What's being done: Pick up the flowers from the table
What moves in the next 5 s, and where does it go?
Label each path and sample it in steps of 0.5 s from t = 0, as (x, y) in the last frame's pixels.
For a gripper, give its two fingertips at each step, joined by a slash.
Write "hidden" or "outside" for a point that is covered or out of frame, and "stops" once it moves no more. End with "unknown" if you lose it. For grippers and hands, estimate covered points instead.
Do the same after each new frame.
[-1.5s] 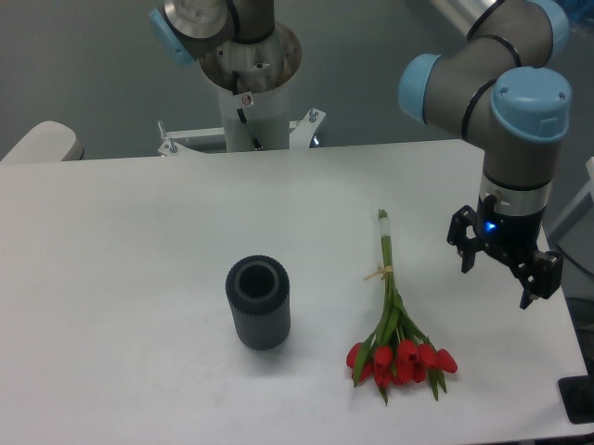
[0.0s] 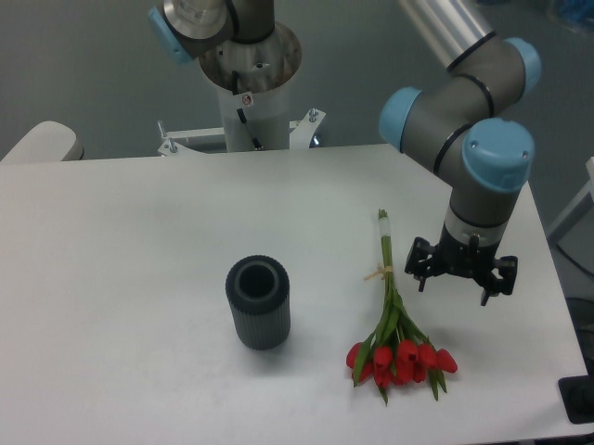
bouquet of red tulips: (396, 326) (396, 326) (396, 326) (396, 326) (394, 327) (393, 327) (392, 328) (392, 333) (393, 338) (394, 354) (394, 382)
gripper: (483, 299)/(425, 286) (445, 302)/(392, 296) (419, 302)/(368, 295) (421, 310)/(371, 303) (417, 311)/(368, 303) (409, 314)/(361, 306) (405, 319)/(363, 311) (395, 320)/(375, 316) (397, 322)/(381, 319) (414, 338)/(396, 335) (408, 377)/(387, 372)

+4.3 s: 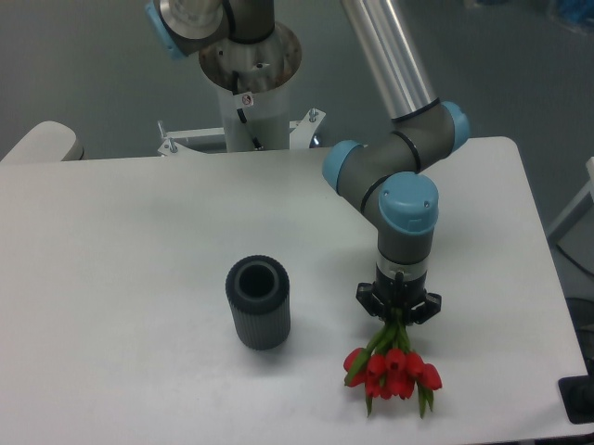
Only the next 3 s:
bouquet of red tulips: (394, 341) (394, 370) (390, 382) (400, 362) (428, 333) (431, 324) (427, 321)
gripper: (404, 327)/(387, 324) (414, 361)/(395, 357) (396, 386)/(374, 378) (405, 365)/(381, 355) (422, 337)/(398, 326) (425, 332)/(401, 321) (421, 331)/(398, 319)

